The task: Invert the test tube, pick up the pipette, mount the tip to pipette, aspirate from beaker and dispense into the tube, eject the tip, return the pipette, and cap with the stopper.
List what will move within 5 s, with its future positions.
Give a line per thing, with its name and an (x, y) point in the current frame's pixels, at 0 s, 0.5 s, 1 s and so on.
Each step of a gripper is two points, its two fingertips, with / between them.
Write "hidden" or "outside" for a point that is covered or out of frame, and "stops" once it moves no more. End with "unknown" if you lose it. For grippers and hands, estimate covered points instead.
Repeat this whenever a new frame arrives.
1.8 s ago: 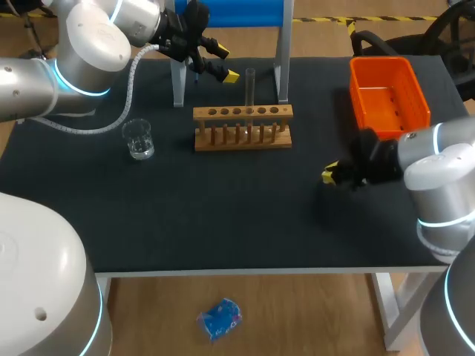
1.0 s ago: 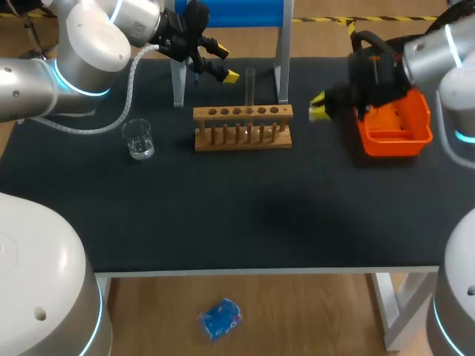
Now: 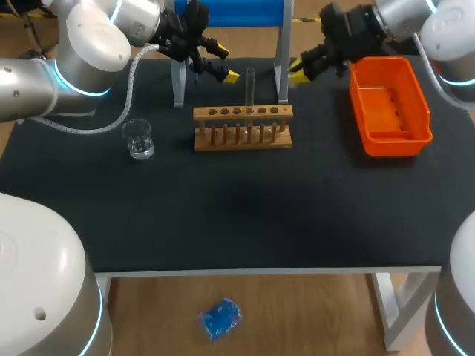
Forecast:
small white stopper: (293, 82) (270, 73) (256, 68) (252, 66) (250, 65) (250, 67) (250, 70) stops
robot's right gripper: (290, 81)/(290, 76) (263, 73)/(263, 68) (254, 66)/(253, 61) (247, 65)/(247, 61) (246, 64)/(245, 60) (246, 67)/(245, 63) (246, 70)/(246, 66) (247, 72)/(246, 68) (247, 73)/(247, 69) (248, 74)/(247, 70) (251, 86)/(248, 69)

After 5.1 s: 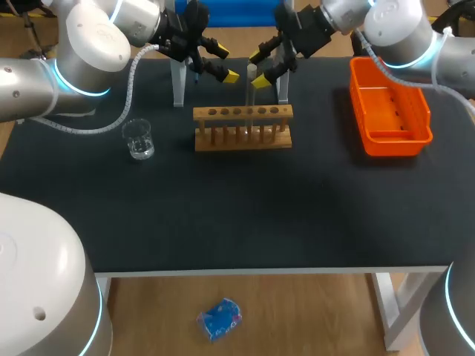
robot's right gripper: (252, 85)/(248, 65) (256, 71)/(251, 48) (253, 67)/(251, 61) (251, 62)/(251, 62) (245, 62)/(245, 62) (242, 63)/(242, 63) (242, 64)/(242, 64) (241, 65)/(241, 65) (243, 63)/(243, 63) (244, 59)/(244, 59) (261, 60)/(260, 56)

